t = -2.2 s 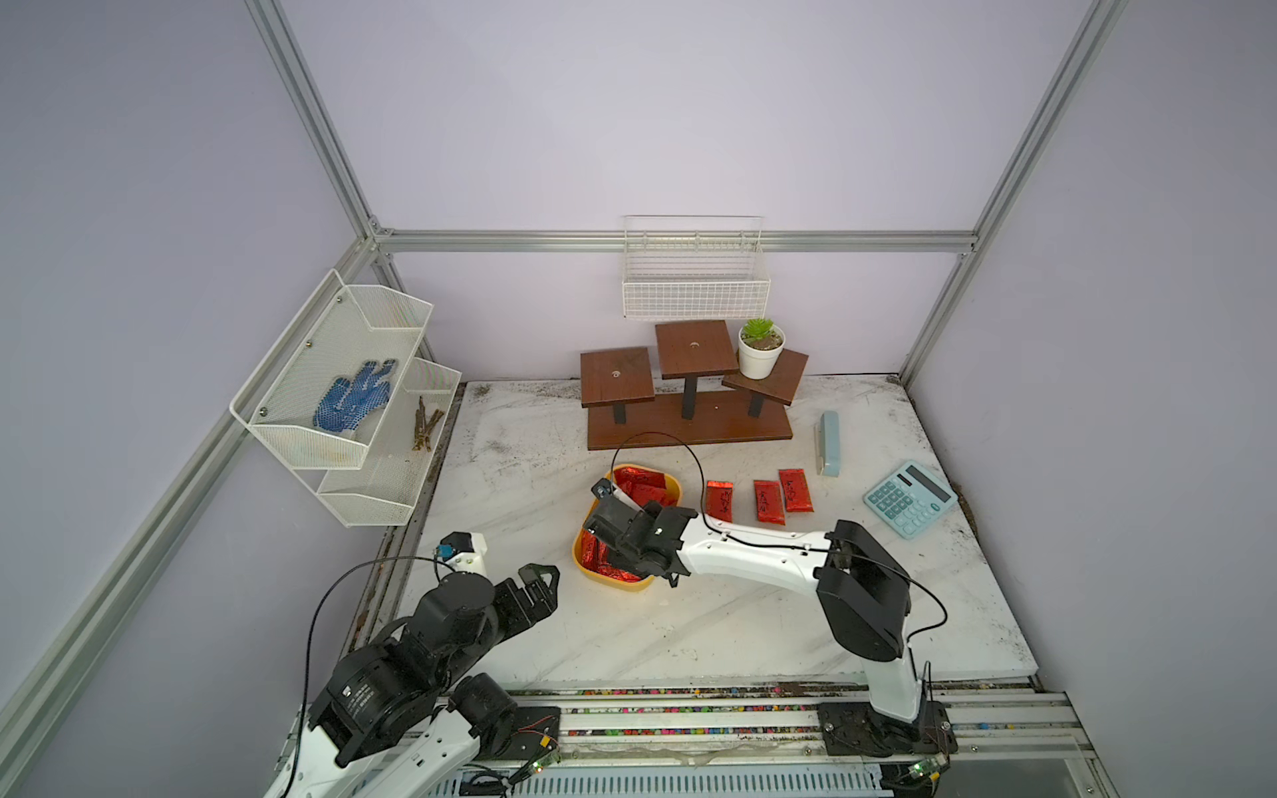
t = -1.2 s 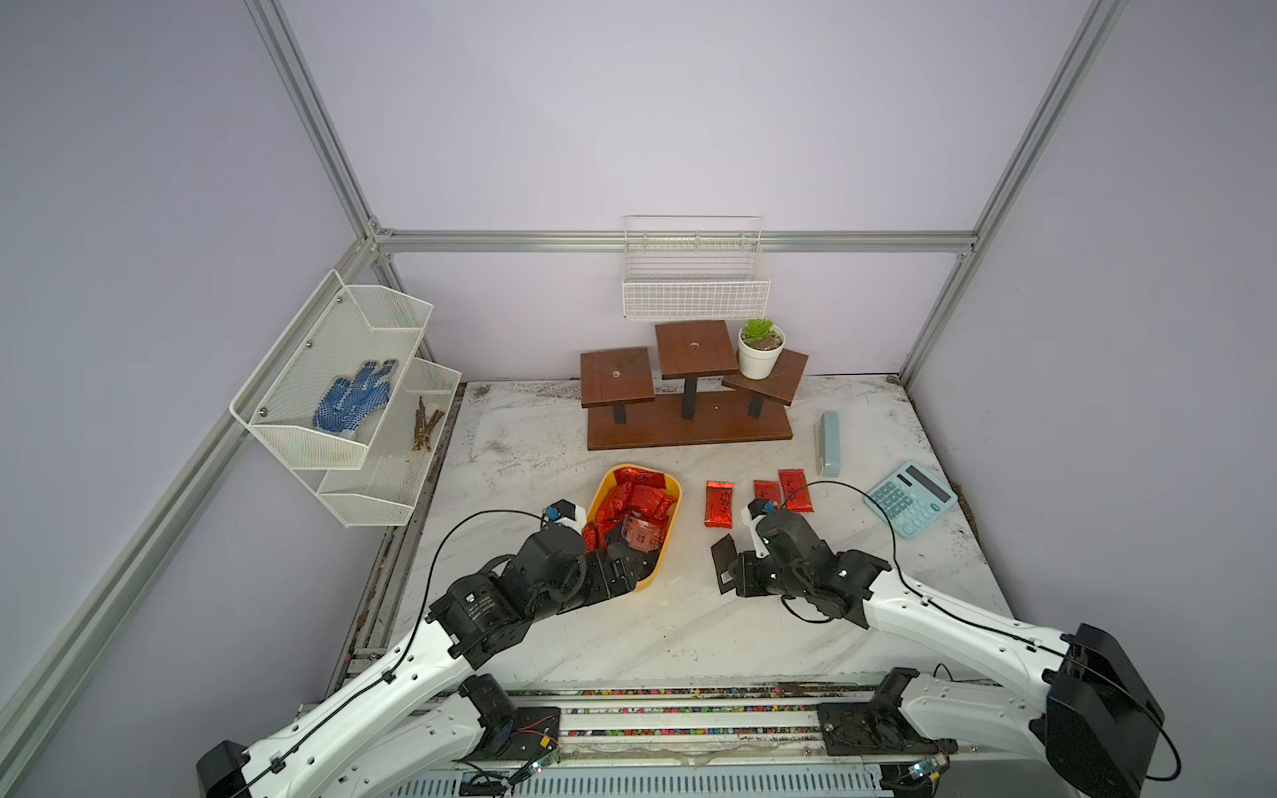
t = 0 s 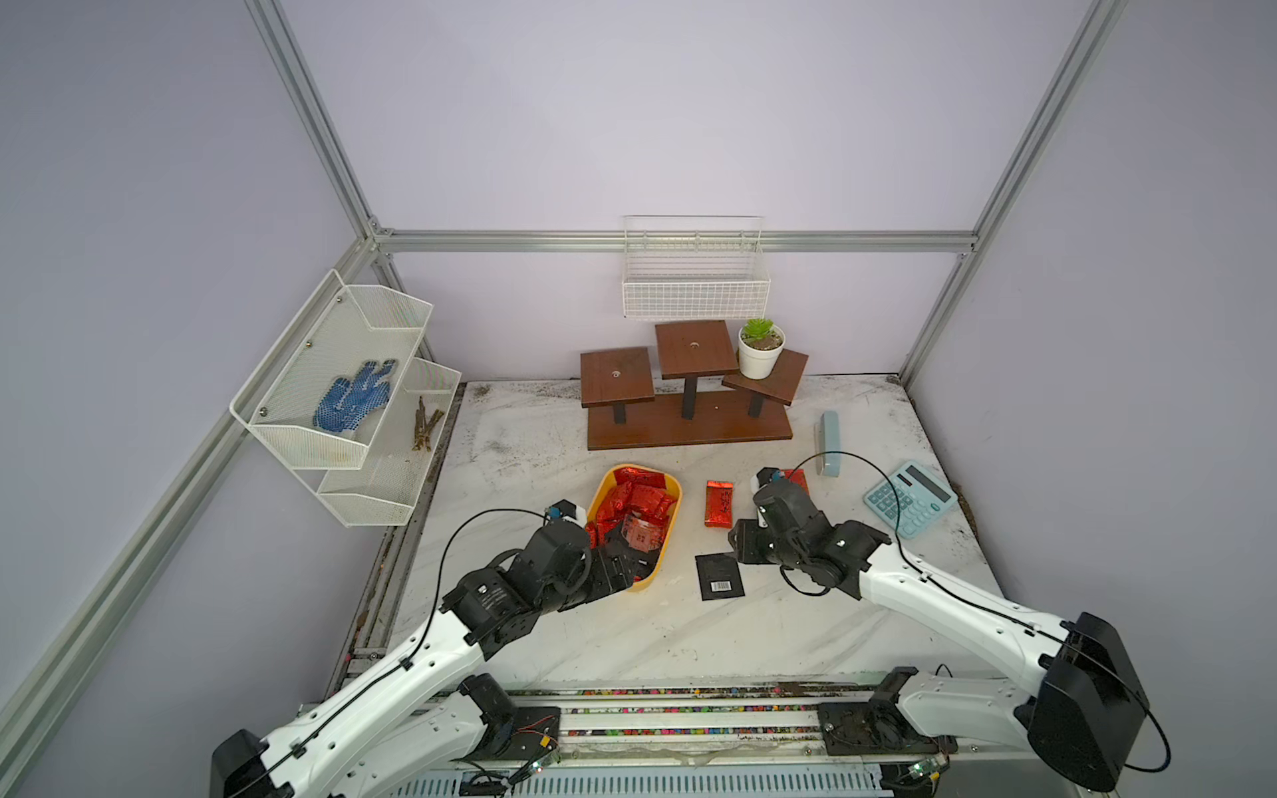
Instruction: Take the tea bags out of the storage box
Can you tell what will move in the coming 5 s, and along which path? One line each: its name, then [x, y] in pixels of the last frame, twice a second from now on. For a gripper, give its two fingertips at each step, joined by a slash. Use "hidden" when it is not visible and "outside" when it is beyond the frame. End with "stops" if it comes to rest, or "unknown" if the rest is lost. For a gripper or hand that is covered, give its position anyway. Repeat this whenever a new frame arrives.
left gripper: [626, 557]/[636, 581] [643, 533]/[648, 560] [645, 527]/[645, 557] [645, 530]/[641, 557] [648, 527]/[645, 552] [652, 523]/[648, 546] [641, 523]/[640, 548] [643, 522]/[640, 544] stops
right gripper: [732, 553]/[732, 529] [745, 554]/[741, 530] [755, 559]/[750, 535] [757, 559]/[751, 535] [760, 561]/[754, 537] [763, 562]/[758, 538] [763, 563]/[757, 539] [762, 563]/[756, 539] [763, 563]/[757, 539] [767, 560]/[761, 535] [787, 547]/[776, 517]

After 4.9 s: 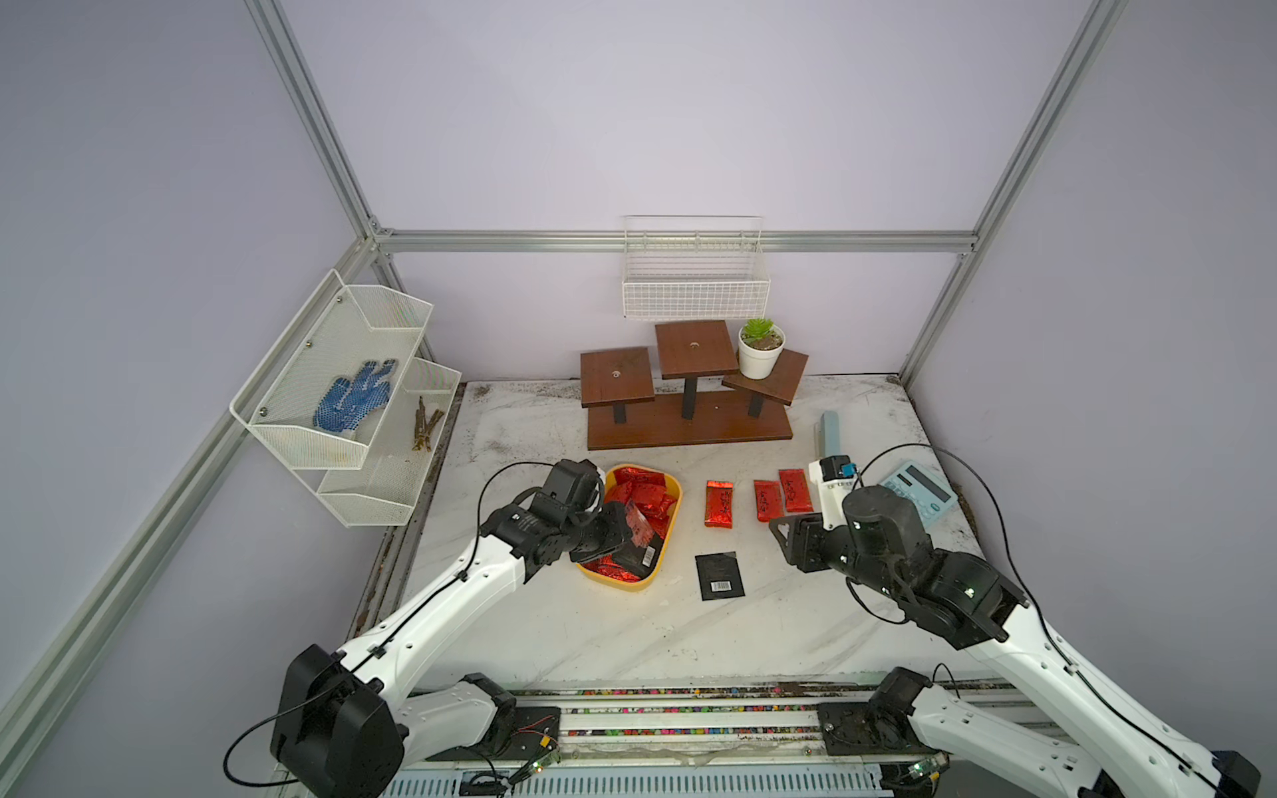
black and red tea bag: [635, 525] [728, 529] [809, 549] [839, 556] [840, 559] [840, 559] hidden hidden hidden hidden hidden
black tea bag: [636, 551] [636, 551] [636, 551] hidden hidden hidden [636, 551] [636, 551] [636, 551] [636, 549] [653, 530]
left gripper: [625, 529]/[625, 537] [720, 525]/[720, 533] [799, 541]/[797, 549] [831, 537]/[826, 553] [818, 530]/[813, 555] [755, 535]/[758, 557] [643, 529]/[641, 560] [625, 531]/[620, 565] [635, 535]/[629, 565] [641, 539]/[636, 551] [644, 528]/[644, 536]
right gripper: [780, 551]/[770, 523] [814, 531]/[800, 495] [865, 552]/[843, 509] [862, 564]/[840, 523] [842, 563]/[821, 523] [803, 555]/[784, 518] [748, 553]/[735, 530] [708, 570]/[701, 550] [714, 567]/[706, 545] [720, 567]/[712, 547] [751, 565]/[739, 539]

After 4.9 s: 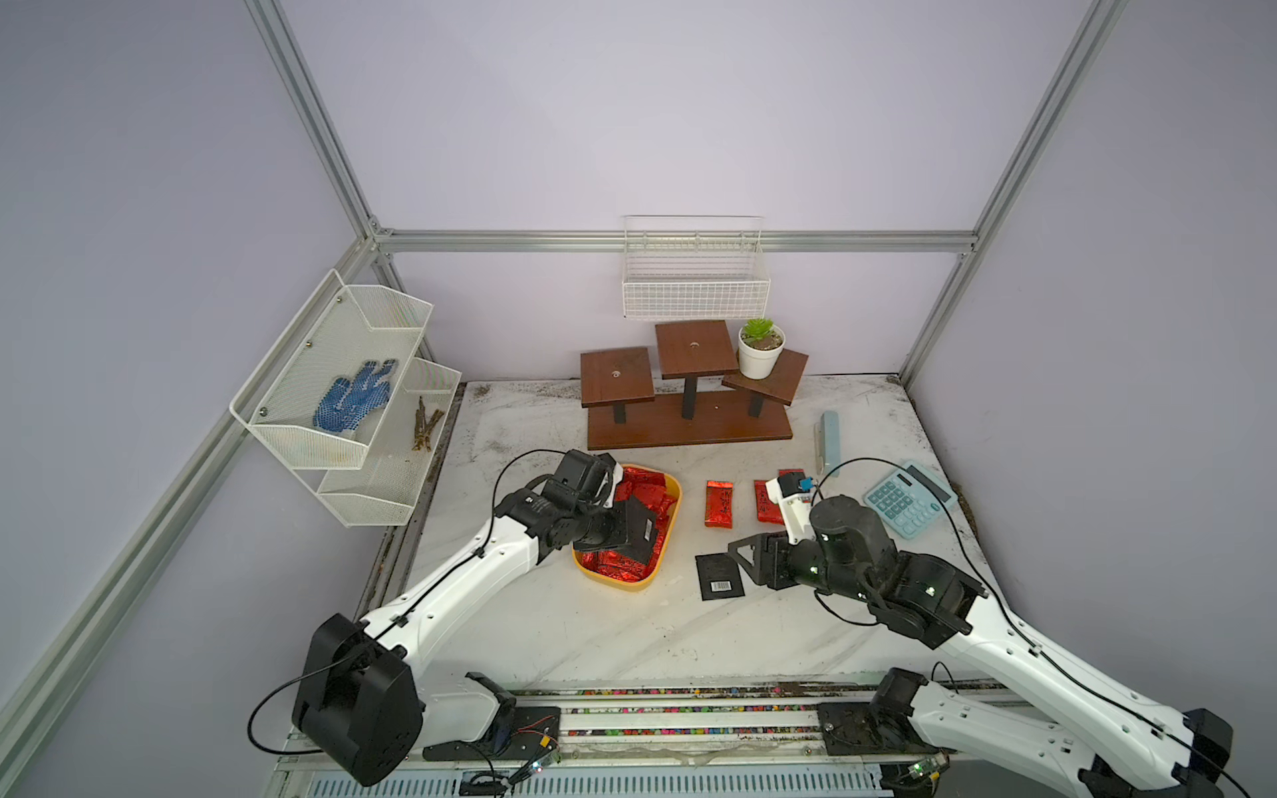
black tea bag: [636, 531] [718, 527] [778, 555] [792, 571] stops
left gripper: [626, 529]/[626, 537] [714, 525]/[712, 533] [770, 547]/[768, 555] [782, 559]/[778, 567] [774, 537]/[766, 557] [670, 519]/[660, 547] [641, 522]/[632, 551] stops
right gripper: [740, 569]/[728, 545] [796, 549]/[780, 515] [820, 565]/[812, 527] [826, 567]/[814, 533] [810, 569]/[796, 535] [762, 565]/[748, 535] [732, 567]/[721, 543] stops

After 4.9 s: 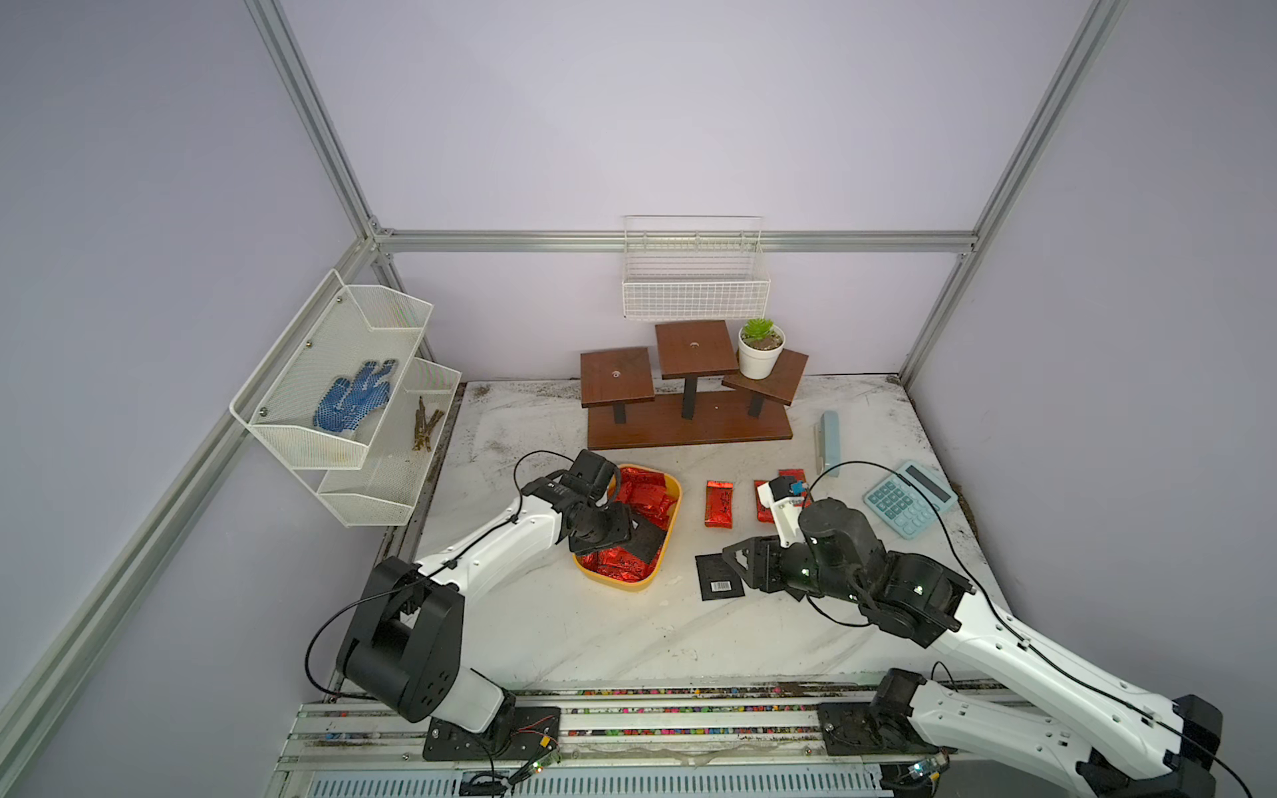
black tea bag: [641, 537] [642, 535] [645, 533] [660, 537] [679, 546] [745, 616] [776, 612] stops
left gripper: [632, 519]/[625, 545] [635, 525]/[626, 545] [636, 531]/[632, 539] [647, 533]/[644, 541] [661, 539]/[659, 547] [729, 604]/[725, 612] [761, 596]/[757, 607] [735, 559]/[730, 582] [656, 531]/[656, 563] [583, 540]/[591, 574] [573, 548]/[583, 582]
right gripper: [732, 571]/[722, 549] [732, 571]/[722, 549] [732, 571]/[722, 549] [745, 572]/[732, 546] [762, 573]/[746, 542] [842, 575]/[830, 533] [846, 578]/[831, 540] [807, 571]/[793, 536] [740, 558]/[728, 528] [677, 516]/[674, 491] [666, 501]/[667, 479]

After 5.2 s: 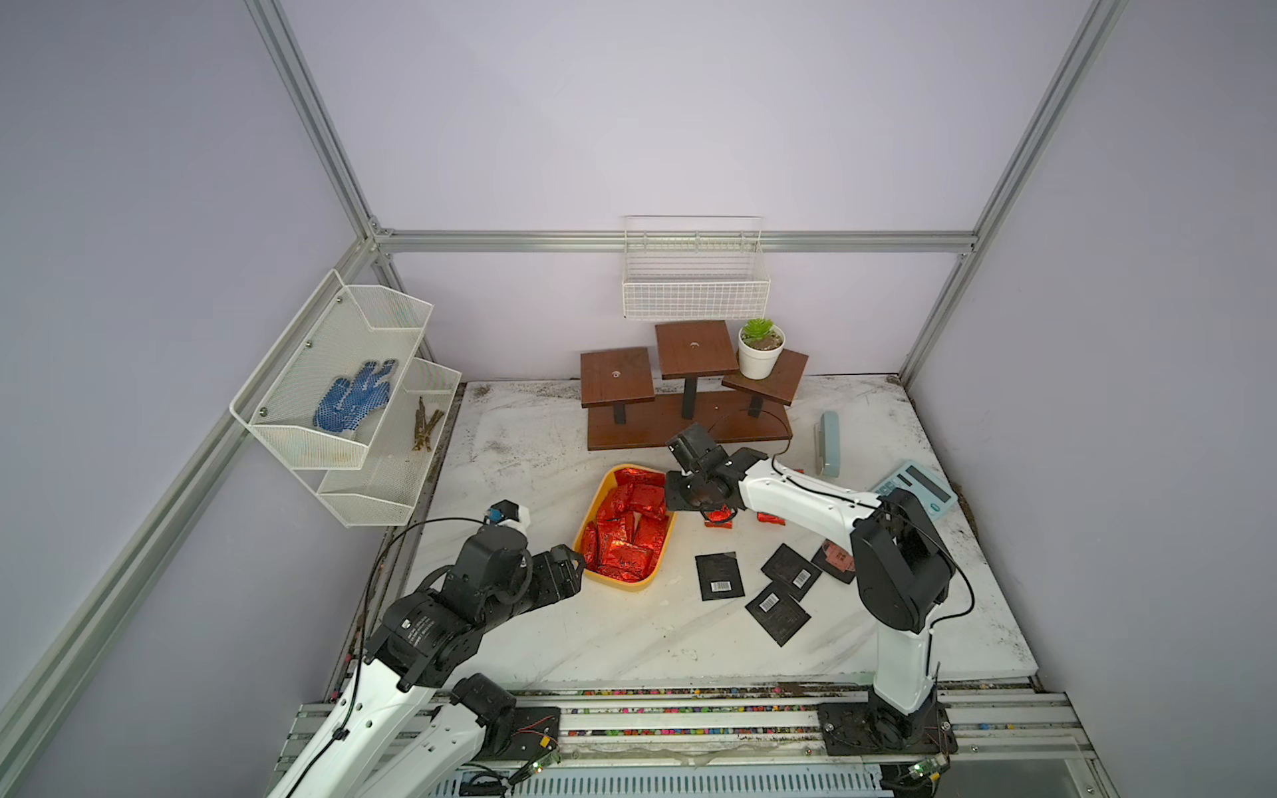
yellow storage box: [629, 525] [621, 533] [611, 556] [591, 559] stops
red tea bag: [619, 499] [608, 507] [586, 532] [571, 533] [567, 533] hidden hidden [567, 533] [573, 530] [605, 516] [655, 493]
left gripper: [573, 549]/[583, 583] [572, 549]/[582, 583] [569, 550]/[579, 584] [569, 553]/[579, 587] [569, 555]/[579, 587] [593, 529]/[589, 563] [601, 519]/[582, 541] [599, 525]/[567, 533] [589, 527]/[569, 529] [611, 504]/[604, 509] [659, 475]/[653, 483]
right gripper: [666, 503]/[668, 481] [657, 504]/[659, 494] [636, 512]/[638, 502] [626, 519]/[629, 509] [626, 521]/[629, 501] [666, 511]/[664, 485] [720, 534]/[712, 505] [760, 553]/[749, 522] [775, 560]/[762, 527] [786, 561]/[772, 527] [804, 565]/[790, 531]

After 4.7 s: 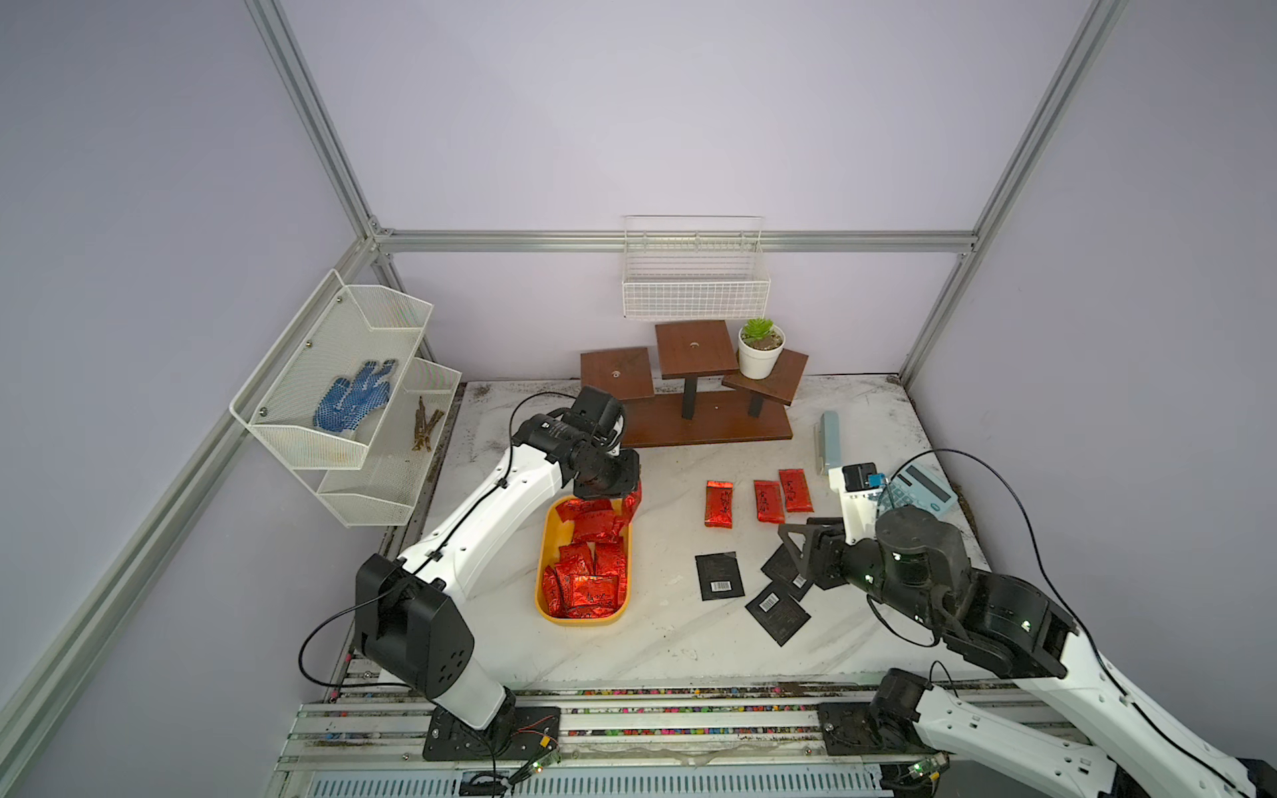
red tea bag: [631, 505] [676, 483] [686, 482] stops
left gripper: [636, 485]/[631, 493] [678, 467]/[672, 475] [696, 472]/[680, 477] [703, 471]/[681, 479] [670, 470]/[656, 490] [577, 496]/[577, 526] [518, 508]/[540, 535] [506, 516]/[536, 533] stops
right gripper: [792, 561]/[778, 527] [814, 569]/[800, 535] [822, 573]/[809, 539] [821, 578]/[807, 545] [789, 585]/[775, 554] [700, 593]/[686, 567] [611, 598]/[596, 576] [593, 607]/[576, 586] stops

